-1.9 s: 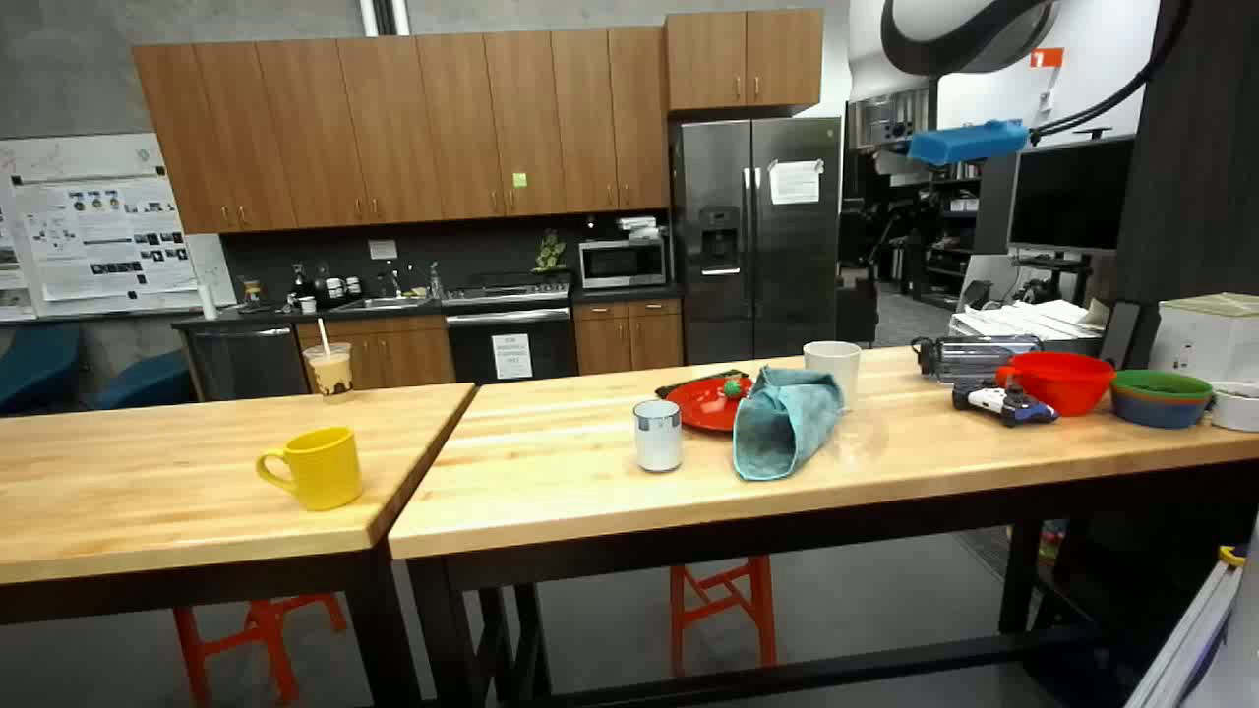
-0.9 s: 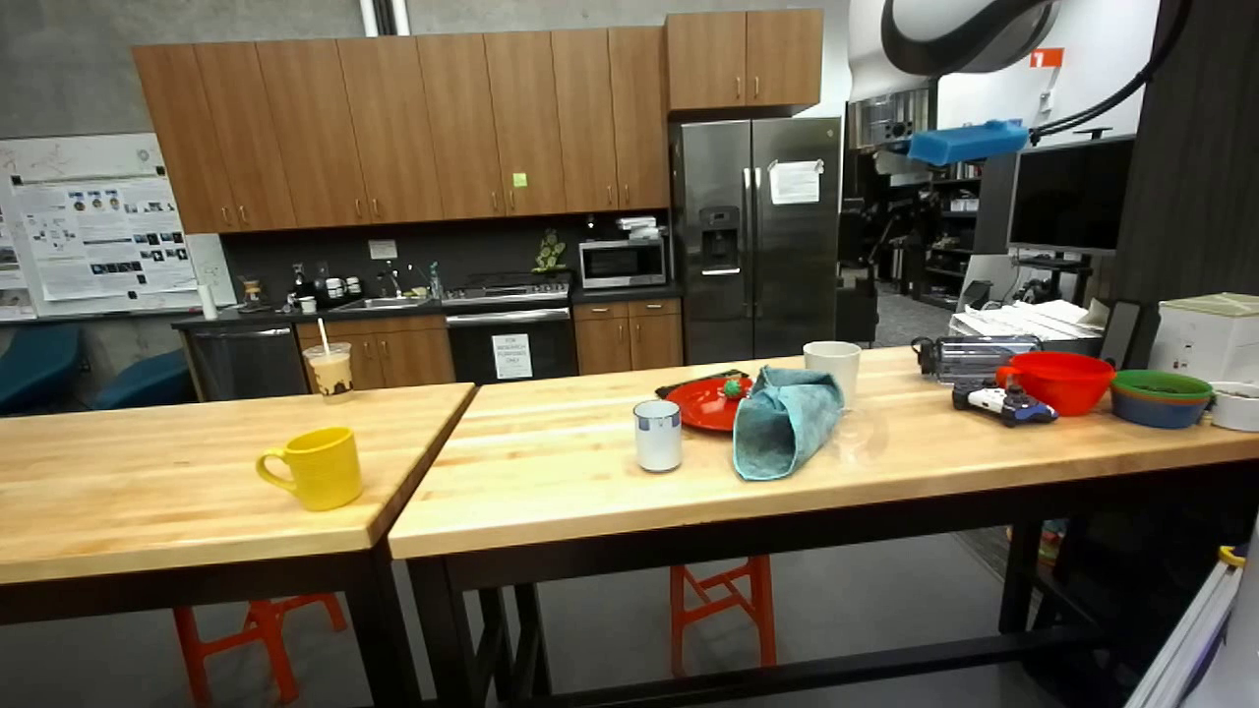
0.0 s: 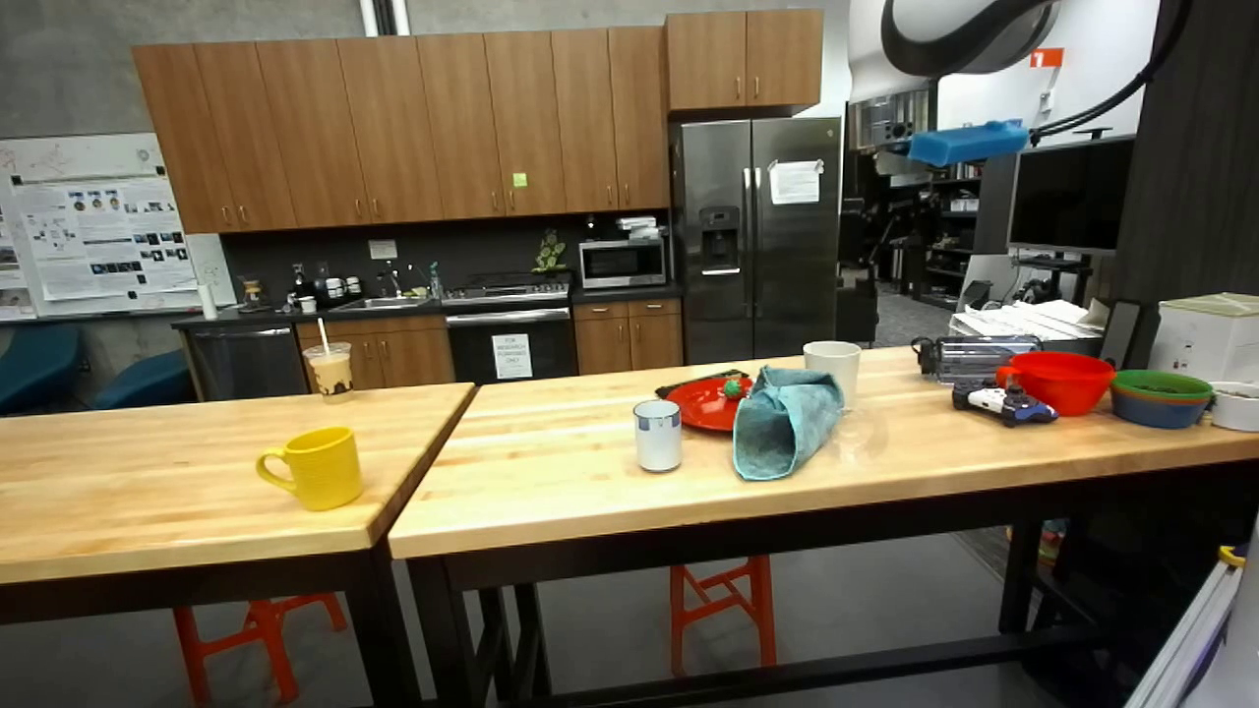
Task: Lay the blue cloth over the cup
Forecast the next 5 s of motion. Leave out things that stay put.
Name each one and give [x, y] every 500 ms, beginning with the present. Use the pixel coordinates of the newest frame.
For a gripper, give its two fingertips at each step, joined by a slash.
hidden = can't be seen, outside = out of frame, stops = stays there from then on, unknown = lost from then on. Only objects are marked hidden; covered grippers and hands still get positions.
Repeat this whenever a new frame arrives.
gripper: [914, 285]/[868, 301] [914, 285]/[868, 301] [918, 294]/[872, 311] [890, 339]/[840, 360] [842, 384]/[798, 418] [836, 364]/[803, 410] [836, 348]/[808, 399] [851, 370]/[824, 424] stops

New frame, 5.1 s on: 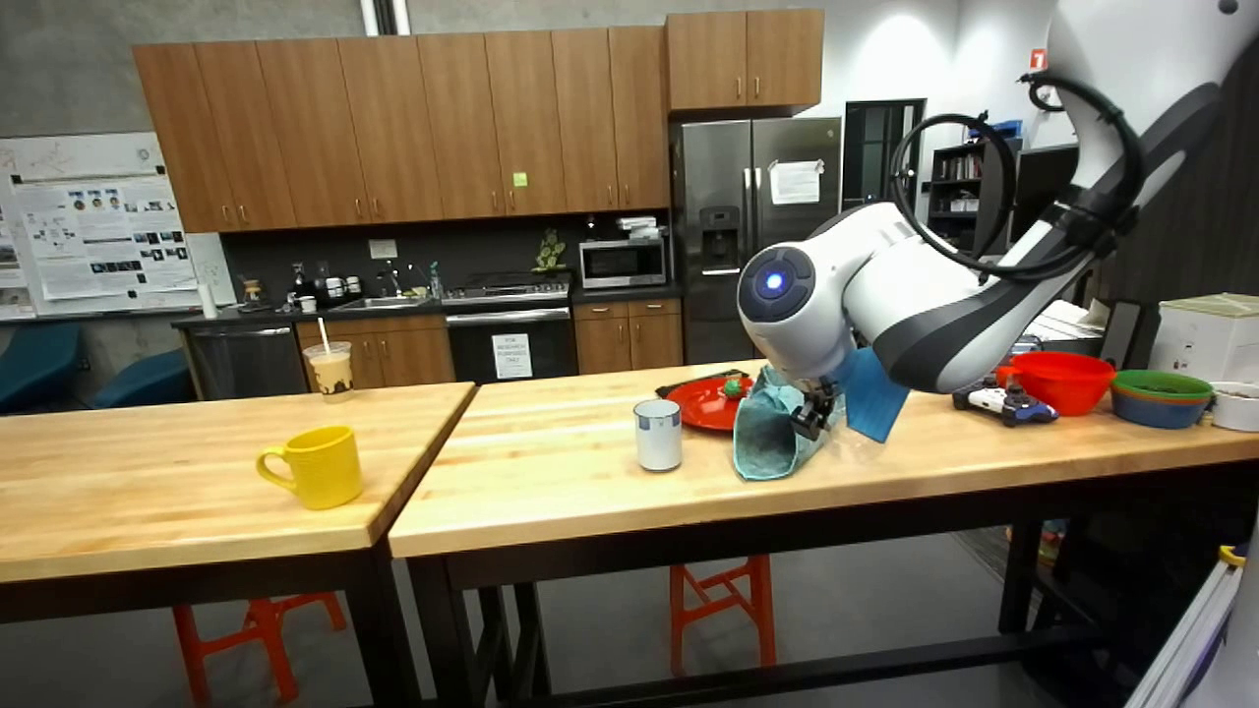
gripper: [851, 370]/[824, 424] [851, 370]/[824, 424] [851, 370]/[824, 424] [846, 371]/[816, 425] [844, 361]/[807, 414] [844, 388]/[814, 444] [835, 369]/[809, 422] [824, 362]/[793, 410] [833, 370]/[796, 413] [839, 391]/[800, 434] [840, 395]/[800, 438]

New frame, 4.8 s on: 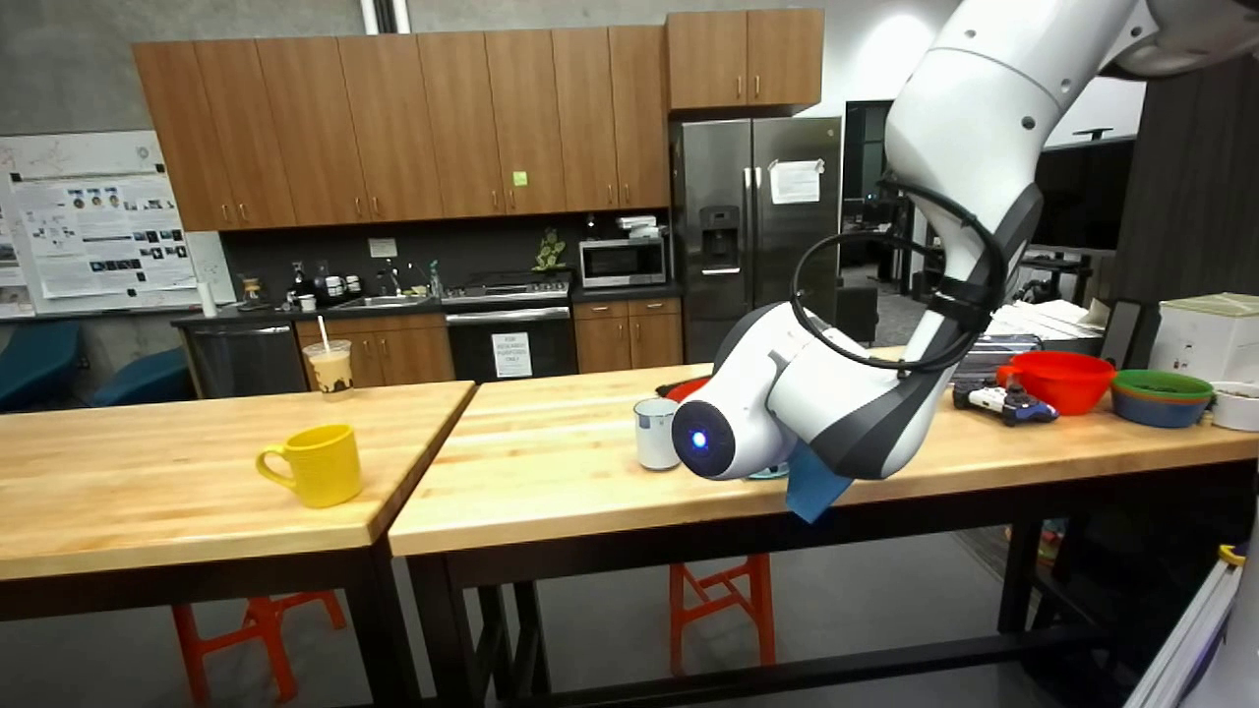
blue cloth: [785, 419] hidden hidden hidden hidden hidden hidden [790, 419] [791, 419] [791, 418] [798, 393]
gripper: [838, 393]/[799, 436] [851, 411]/[807, 450] [862, 420]/[811, 444] [848, 400]/[797, 421] [847, 399]/[797, 419] [839, 404]/[787, 424] [857, 417]/[808, 438] [869, 426]/[837, 440] [858, 420]/[853, 422] [836, 385]/[835, 385] [808, 347]/[807, 348]

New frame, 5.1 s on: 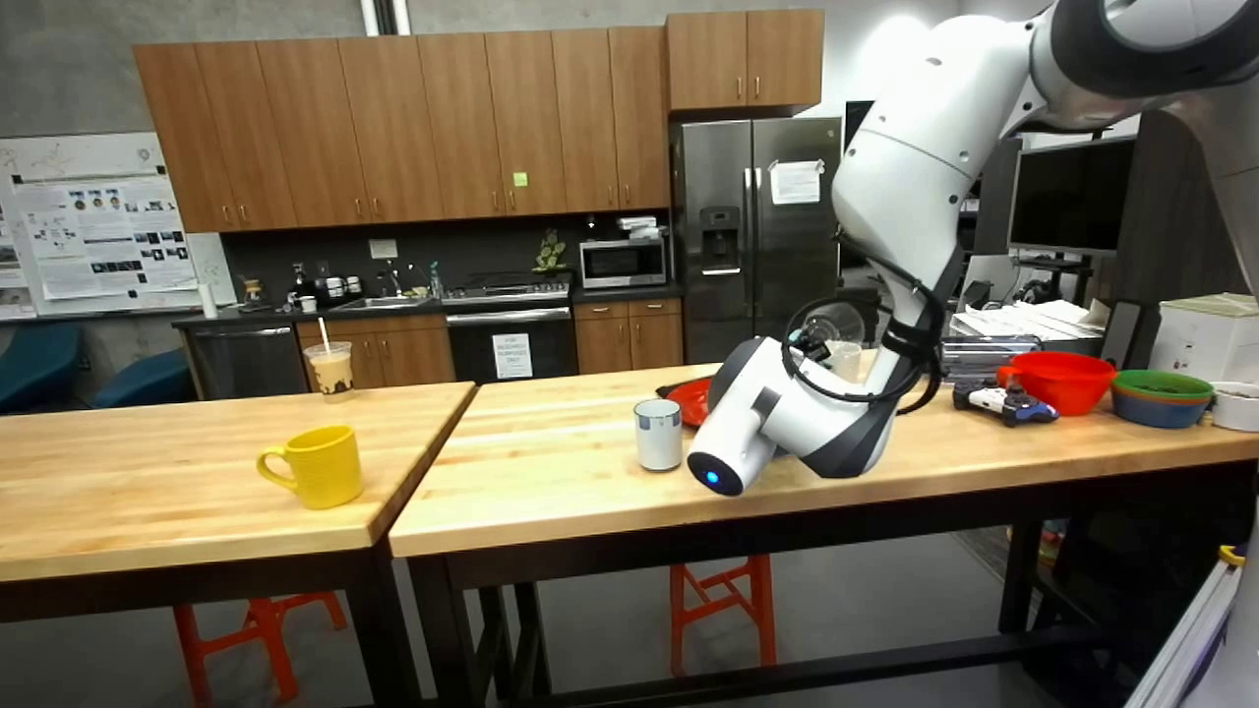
blue cloth: [799, 389] [806, 334] [822, 313] [844, 287] [911, 271] [944, 288] [887, 352] [858, 368] stops
gripper: [805, 337]/[805, 337] [841, 260]/[840, 261] [863, 228]/[862, 228] [889, 197]/[888, 197] [948, 153]/[947, 153] [955, 158]/[955, 159] [876, 234]/[875, 235] [846, 264]/[844, 265] [846, 263]/[831, 275] stops

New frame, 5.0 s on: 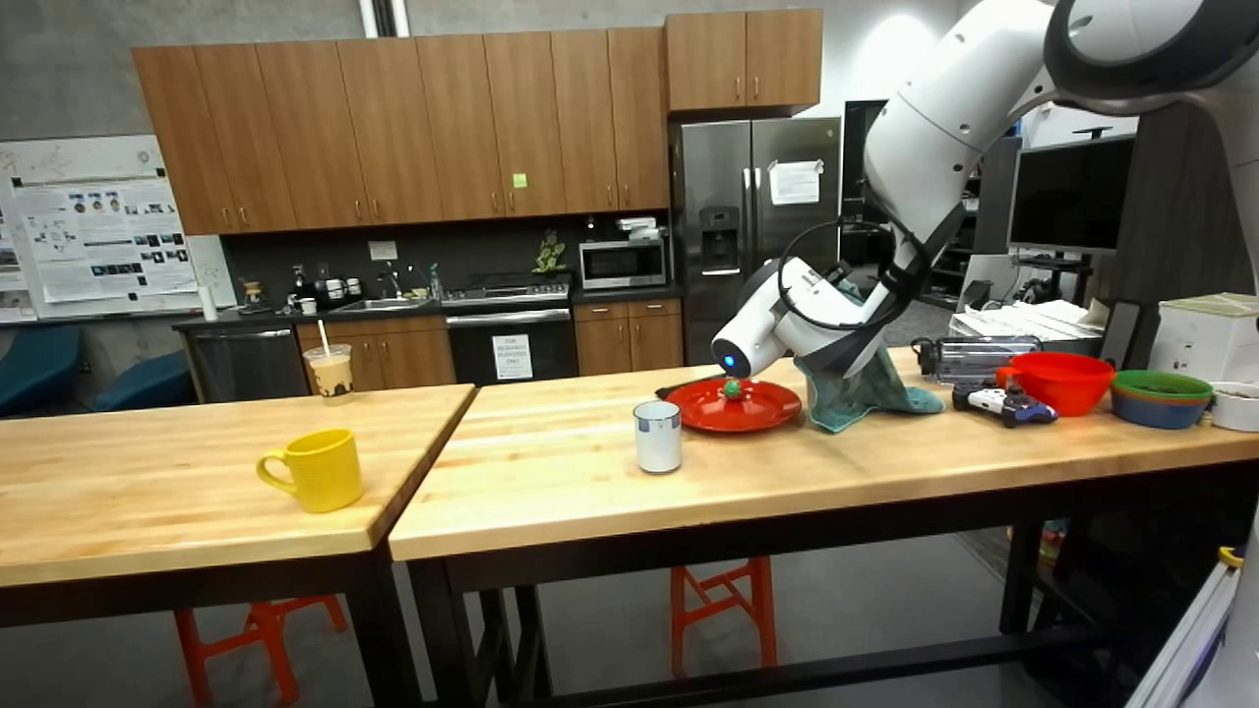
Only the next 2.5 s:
gripper: [845, 263]/[831, 275] [846, 263]/[825, 281] [869, 246]/[831, 272] [899, 225]/[858, 249] [919, 217]/[876, 239] [923, 220]/[879, 241]

